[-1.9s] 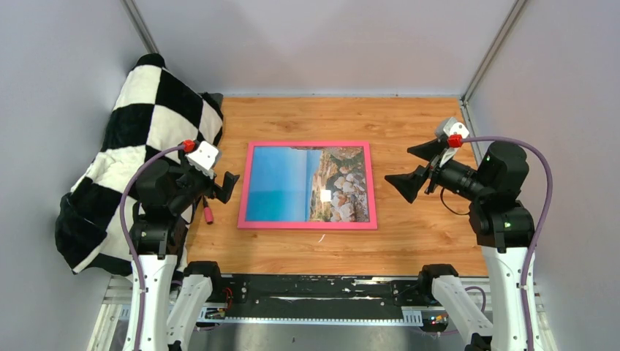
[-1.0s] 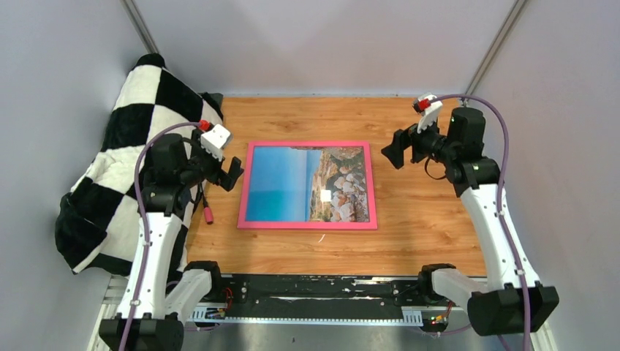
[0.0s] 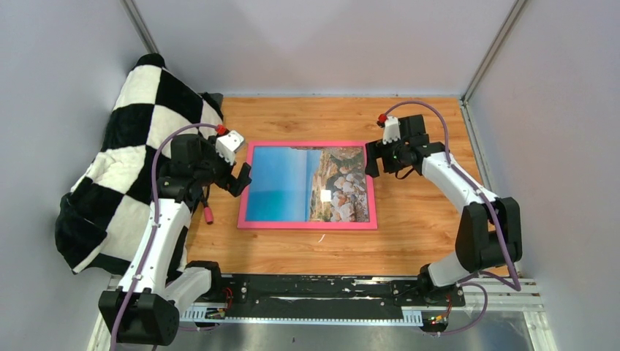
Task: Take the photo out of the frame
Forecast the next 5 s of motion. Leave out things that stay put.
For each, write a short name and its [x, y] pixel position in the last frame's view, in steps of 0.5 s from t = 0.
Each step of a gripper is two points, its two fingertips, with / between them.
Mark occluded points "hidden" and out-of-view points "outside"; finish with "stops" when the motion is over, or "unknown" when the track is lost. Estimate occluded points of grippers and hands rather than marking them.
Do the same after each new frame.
pink picture frame with photo: [308, 184] [308, 184] [308, 184] [308, 184] [308, 184] [310, 183] [311, 181] [315, 182] [321, 182] [323, 179] [319, 173]
robot's left gripper: [230, 161]/[251, 179] [232, 158]/[254, 177] [265, 174]/[277, 201] [289, 202]/[287, 230] [292, 212]/[289, 231] [293, 218]/[291, 230] [295, 222]/[294, 223] [302, 221]/[302, 223] [310, 218]/[310, 220] [312, 215]/[312, 217] [305, 171]/[311, 202]
robot's right gripper: [366, 171]/[387, 165] [363, 179]/[382, 174] [363, 185]/[382, 181] [370, 173]/[391, 166] [378, 163]/[399, 156] [383, 161]/[405, 150] [387, 187]/[404, 166] [377, 227]/[377, 201] [366, 233]/[363, 210] [363, 208]/[362, 201] [361, 190]/[361, 185]

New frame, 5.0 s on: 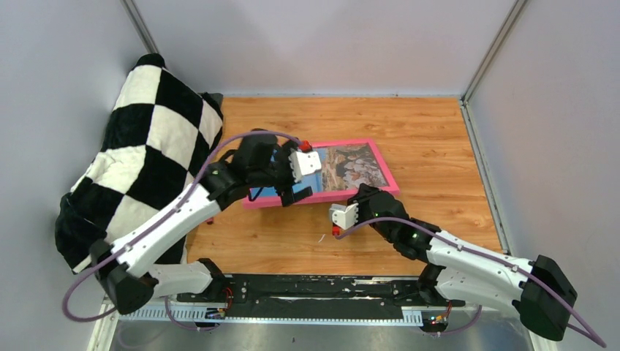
pink picture frame with photo: [319, 173] [302, 162] [313, 151] [378, 119] [386, 119] [366, 134] [355, 150] [352, 158] [349, 163] stops
robot's left gripper: [301, 162]/[310, 193] [216, 87]/[254, 105] [191, 86]/[233, 95] [213, 97]/[249, 110] [222, 116]/[252, 131] [237, 141]/[261, 158] [246, 150]/[268, 169] [235, 155]/[258, 173] [228, 161]/[251, 179] [217, 166]/[237, 187] [205, 174]/[229, 190]
robot's right gripper: [361, 189]/[361, 184] [350, 173]/[351, 166] [349, 158]/[352, 152] [395, 123]/[400, 120] [409, 110]/[414, 110] [403, 145]/[407, 147] [396, 170]/[399, 172] [393, 176]/[398, 180] [395, 185]/[403, 190] [407, 160]/[422, 164] [401, 155]/[422, 154]

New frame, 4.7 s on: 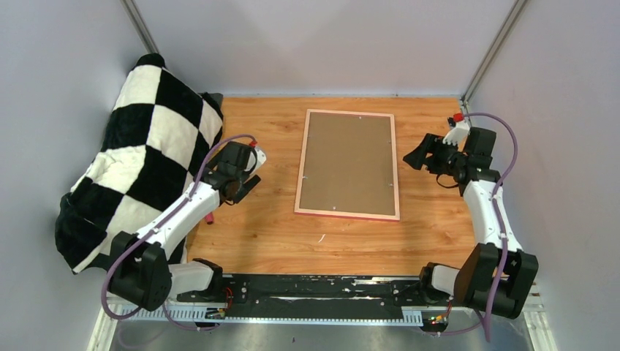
pink-handled screwdriver: [205, 205] [205, 205] [205, 205] [207, 205] [214, 206] [242, 206] [258, 206] [259, 207] [264, 203] [288, 177] [312, 153]
robot's left gripper: [211, 169]/[232, 189] [205, 182]/[228, 197] [201, 201]/[223, 214] [203, 216]/[223, 227] [212, 214]/[214, 215] [239, 213]/[239, 213] [245, 206]/[251, 214] [237, 208]/[249, 226] [249, 218]/[249, 219] [276, 174]/[277, 176] [308, 175]/[308, 177]
robot's right gripper: [404, 157]/[422, 160] [402, 154]/[423, 153] [402, 155]/[422, 153] [403, 155]/[423, 153] [405, 153]/[425, 152] [388, 154]/[405, 145] [368, 167]/[383, 154] [367, 170]/[381, 155] [366, 170]/[380, 156] [356, 167]/[366, 149] [329, 159]/[331, 140]

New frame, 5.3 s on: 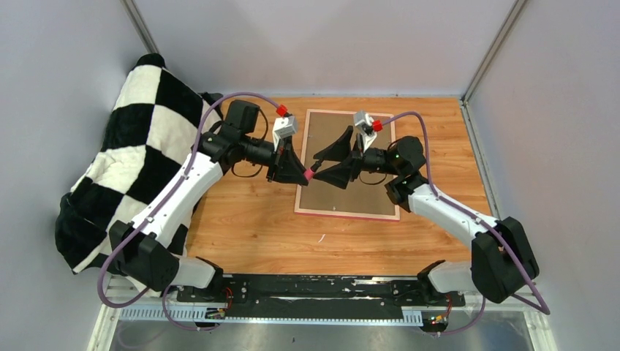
pink-handled screwdriver: [318, 163] [318, 161] [317, 156] [327, 166] [329, 170] [329, 171] [327, 171] [322, 166] [316, 159] [320, 163] [323, 168]
robot's left gripper: [309, 179]/[309, 181] [309, 182]/[309, 184] [304, 170]/[308, 186] [281, 125]/[299, 148] [300, 128]/[317, 149] [315, 138]/[329, 156] [324, 145]/[332, 156] [328, 150]/[328, 150] [316, 136]/[316, 136] [320, 141]/[320, 141] [301, 130]/[312, 141]
robot's right gripper: [313, 174]/[313, 156] [307, 175]/[307, 167] [306, 170]/[306, 168] [326, 171]/[327, 168] [329, 182]/[330, 179] [327, 182]/[328, 180] [325, 182]/[326, 180] [322, 183]/[325, 177] [318, 195]/[324, 181] [317, 191]/[322, 177] [324, 184]/[325, 179]

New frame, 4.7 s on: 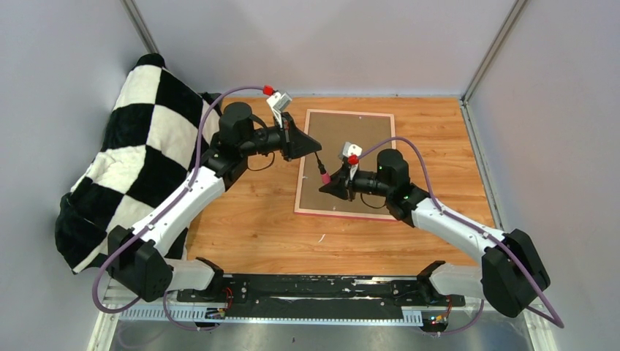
pink-handled screwdriver: [321, 164] [325, 172] [330, 180] [335, 191] [334, 189] [334, 188] [335, 188] [335, 187] [335, 188] [336, 192] [337, 171]
robot's left gripper: [321, 145]/[321, 145] [278, 122]/[291, 135] [290, 137]/[305, 154] [308, 164]/[312, 188] [319, 182]/[320, 199] [324, 179]/[326, 194] [323, 178]/[327, 190] [323, 181]/[326, 193] [325, 186]/[325, 187] [326, 188]/[326, 188] [321, 168]/[321, 168]
robot's right gripper: [320, 186]/[321, 183] [335, 183]/[336, 177] [354, 191]/[354, 185] [361, 199]/[361, 193] [360, 196]/[360, 190] [358, 196]/[358, 190] [358, 197]/[359, 191] [358, 197]/[359, 191] [358, 197]/[359, 192] [356, 208]/[360, 179] [357, 186]/[367, 160]

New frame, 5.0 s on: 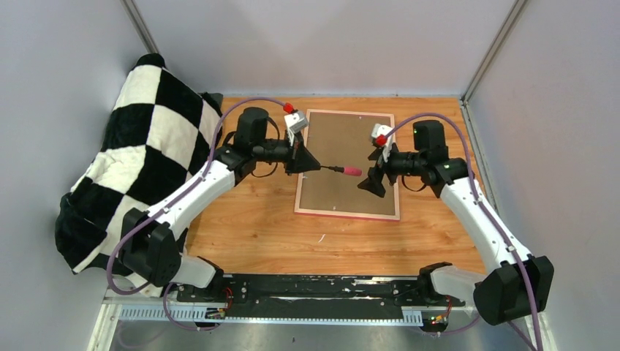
pink-handled screwdriver: [337, 169] [341, 156] [342, 147] [344, 144] [344, 148] [344, 149] [346, 151] [350, 160] [355, 168] [372, 161] [393, 161]
robot's left gripper: [321, 166]/[321, 166] [323, 153]/[323, 153] [324, 146]/[324, 146] [323, 142]/[323, 142] [323, 145]/[323, 145] [285, 113]/[299, 125] [266, 126]/[286, 138] [280, 141]/[301, 152] [285, 147]/[308, 155] [282, 150]/[305, 155] [290, 171]/[312, 171]
robot's right gripper: [358, 185]/[368, 159] [356, 166]/[359, 146] [350, 152]/[349, 140] [343, 158]/[341, 144] [342, 151]/[342, 147] [347, 152]/[348, 149] [351, 150]/[352, 149] [351, 161]/[353, 163] [358, 170]/[360, 171] [379, 155]/[382, 155] [393, 165]/[397, 164]

